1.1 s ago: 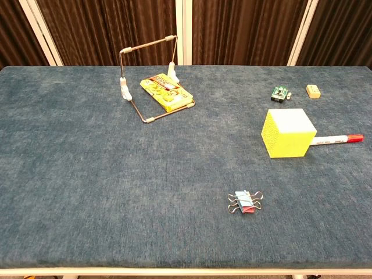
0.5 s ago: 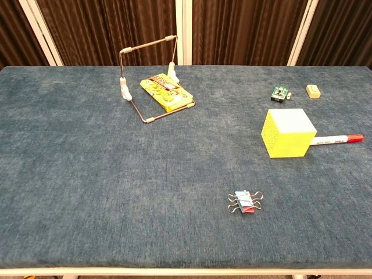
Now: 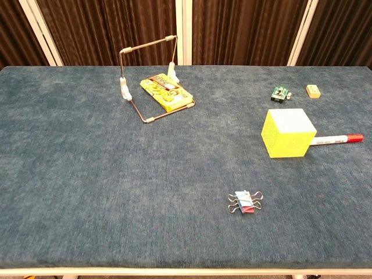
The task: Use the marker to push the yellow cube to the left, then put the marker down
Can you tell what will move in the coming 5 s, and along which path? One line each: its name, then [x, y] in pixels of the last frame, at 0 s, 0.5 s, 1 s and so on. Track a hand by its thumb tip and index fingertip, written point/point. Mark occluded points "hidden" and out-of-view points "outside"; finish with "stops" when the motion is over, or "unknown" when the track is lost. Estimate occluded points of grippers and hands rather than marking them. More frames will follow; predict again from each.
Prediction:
yellow cube: [288, 133] [288, 133] [288, 133] [288, 133] [288, 133] [287, 133] [287, 133] [271, 134] [229, 139] [192, 148] [177, 154]
white marker with red cap: [330, 140] [330, 140] [330, 140] [330, 140] [329, 139] [331, 138] [342, 131] [329, 126] [276, 129] [249, 136] [243, 145]
five-fingered robot hand: outside [367, 136]/[350, 116] [346, 142]/[335, 130] [335, 143]/[327, 134] [333, 143]/[328, 135] [335, 142]/[330, 135] [346, 135]/[341, 127] [334, 130]/[329, 122] [282, 133]/[276, 125] [254, 141]/[248, 133] [247, 148]/[241, 140]

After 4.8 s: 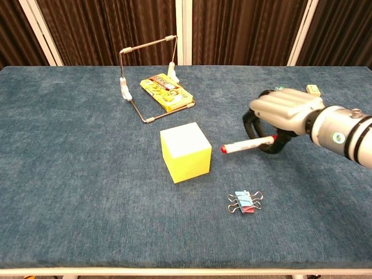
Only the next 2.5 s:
yellow cube: [185, 152] [164, 155] [125, 160] [114, 161] stops
white marker with red cap: [256, 143] [222, 147] [182, 149] [219, 134] [289, 140] [317, 147]
five-fingered robot hand: [260, 147]/[254, 139] [227, 151]/[220, 142] [188, 153]/[181, 145] [225, 138]/[218, 130] [294, 143]/[284, 135] [346, 140]/[333, 125]

